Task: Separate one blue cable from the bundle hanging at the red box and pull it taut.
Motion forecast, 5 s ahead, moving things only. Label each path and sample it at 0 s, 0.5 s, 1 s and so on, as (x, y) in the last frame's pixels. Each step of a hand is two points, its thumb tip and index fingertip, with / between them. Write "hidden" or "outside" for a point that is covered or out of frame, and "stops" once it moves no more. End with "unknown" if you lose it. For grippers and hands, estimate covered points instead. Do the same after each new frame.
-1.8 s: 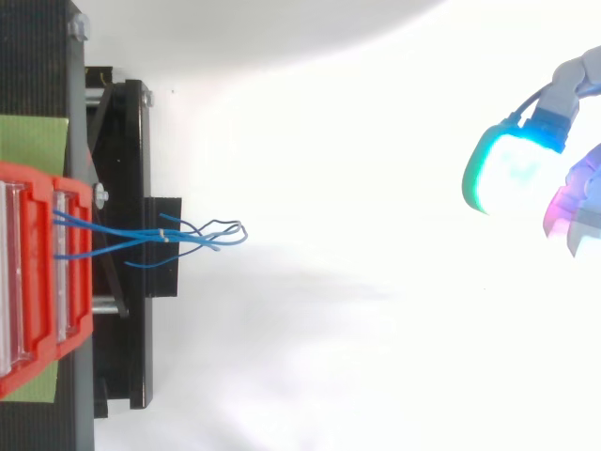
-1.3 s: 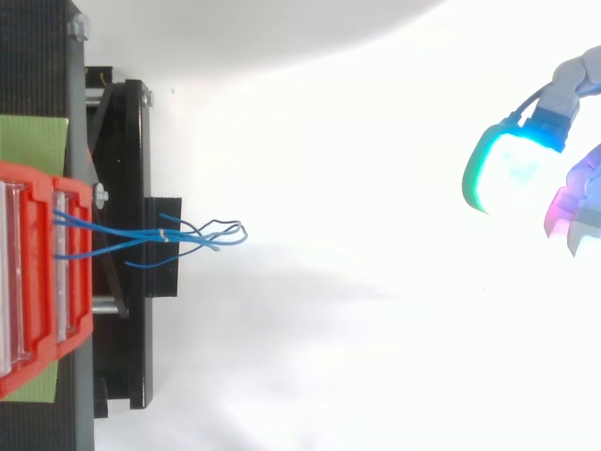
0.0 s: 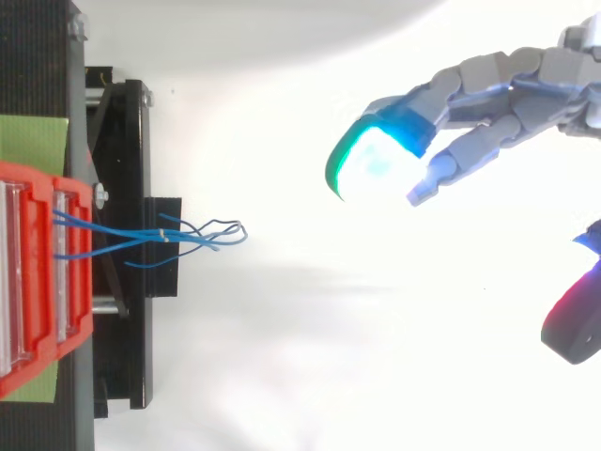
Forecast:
blue cable: (169, 237) (169, 237) (169, 237) (169, 237) (169, 237) (169, 237) (169, 237) (169, 249) (167, 249) (167, 264) (171, 266)
blue cable: (167, 234) (167, 234) (167, 234) (167, 234) (167, 234) (167, 234) (167, 234) (167, 245) (166, 246) (167, 262) (171, 265)
blue cable: (158, 240) (158, 240) (158, 240) (158, 240) (158, 240) (158, 240) (158, 240) (157, 250) (153, 250) (155, 269) (158, 276)
five-fingered robot hand: (539, 336)/(353, 204) (518, 324)/(346, 212) (479, 317)/(326, 218) (417, 313)/(276, 211) (371, 303)/(245, 205) (313, 284)/(198, 195) (297, 275)/(192, 197) (261, 319)/(178, 256) (237, 310)/(158, 260) (224, 304)/(162, 277) (231, 313)/(183, 287)

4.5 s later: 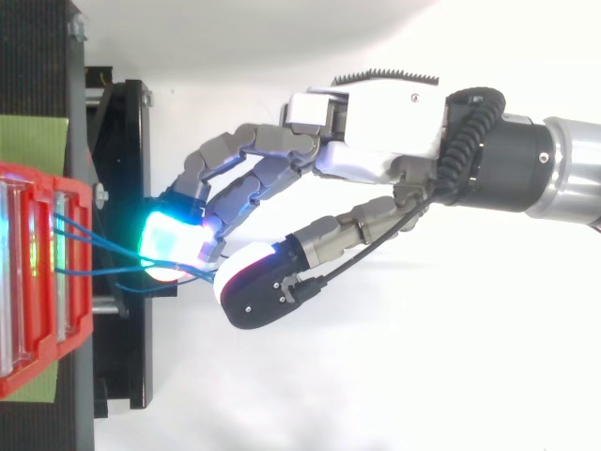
blue cable: (167, 264) (171, 266) (174, 269) (176, 267) (181, 258) (185, 247) (187, 235) (188, 229) (188, 230) (188, 231) (188, 235)
blue cable: (167, 262) (171, 265) (174, 268) (177, 267) (181, 257) (185, 244) (187, 231) stops
blue cable: (155, 269) (158, 276) (161, 284) (165, 288) (170, 284) (173, 279) (175, 277) (176, 277) (177, 278) (178, 282) (176, 286)
five-fingered robot hand: (224, 304)/(162, 277) (231, 313)/(183, 287) (231, 316)/(198, 294) (229, 316)/(205, 294) (234, 313)/(211, 287) (231, 300)/(212, 275) (225, 283)/(206, 261) (222, 275)/(202, 253) (219, 272)/(201, 253) (214, 267)/(201, 254) (216, 274)/(201, 257)

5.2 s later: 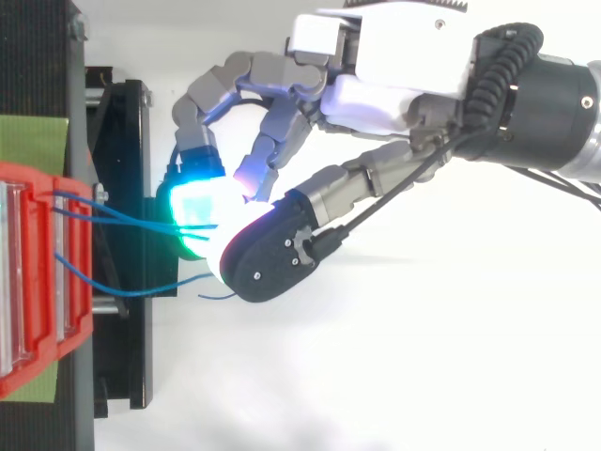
blue cable: (188, 227) (190, 222) (190, 227) (190, 228) (190, 219) (190, 227) (190, 225) (190, 216) (190, 226) (190, 239) (190, 241)
five-fingered robot hand: (218, 275)/(203, 257) (224, 276)/(202, 256) (221, 281)/(202, 259) (216, 275)/(201, 260) (204, 262)/(196, 252) (208, 275)/(189, 261) (212, 280)/(190, 261) (198, 264)/(179, 251) (202, 273)/(179, 260) (209, 289)/(193, 277) (212, 299)/(203, 283)

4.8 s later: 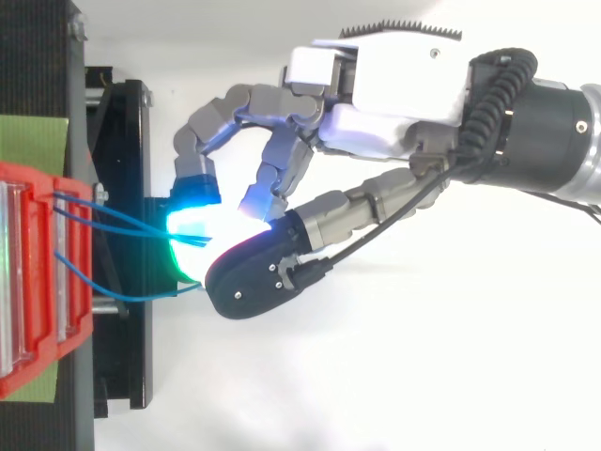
blue cable: (190, 242) (191, 243) (191, 244) (191, 245) (191, 244) (191, 244) (192, 246) (192, 247) (192, 249) (190, 256) (190, 260)
blue cable: (190, 238) (190, 247) (190, 246) (190, 247) (189, 259) (188, 271) (187, 282) (187, 283) (186, 283) (185, 287) (184, 291)
five-fingered robot hand: (205, 289)/(199, 280) (224, 313)/(208, 287) (220, 286)/(215, 288) (213, 292)/(214, 288) (225, 312)/(217, 289) (238, 331)/(221, 290) (237, 328)/(214, 292) (218, 278)/(210, 292) (210, 279)/(210, 291) (208, 287)/(209, 295) (210, 289)/(210, 300)

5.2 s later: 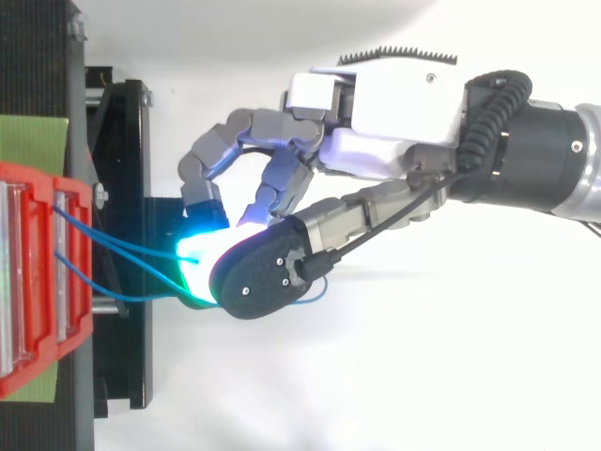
blue cable: (190, 259) (190, 260) (190, 261) (190, 260) (190, 261) (190, 262) (191, 266) (196, 280) stops
blue cable: (184, 291) (183, 291) (183, 292) (183, 291) (182, 299) (180, 307) (182, 307) (190, 304) (193, 303) (190, 334) (188, 329)
blue cable: (172, 294) (172, 294) (172, 294) (172, 294) (164, 283) (138, 244) (159, 280) (168, 319) (158, 355) (158, 320) (161, 338)
five-fingered robot hand: (210, 288)/(210, 302) (211, 304)/(209, 303) (219, 320)/(208, 304) (207, 302)/(208, 304) (207, 304)/(208, 306) (211, 305)/(208, 307) (217, 308)/(213, 309) (230, 313)/(226, 314) (230, 314)/(226, 314) (231, 319)/(227, 319) (230, 321)/(224, 320)

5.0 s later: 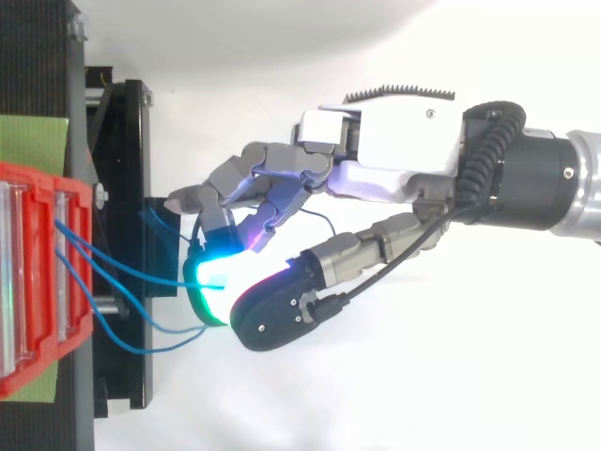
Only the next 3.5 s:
robot's hand: (254, 302) (274, 308) (291, 309) (323, 291) (326, 284) (324, 288) (329, 265) (328, 269)

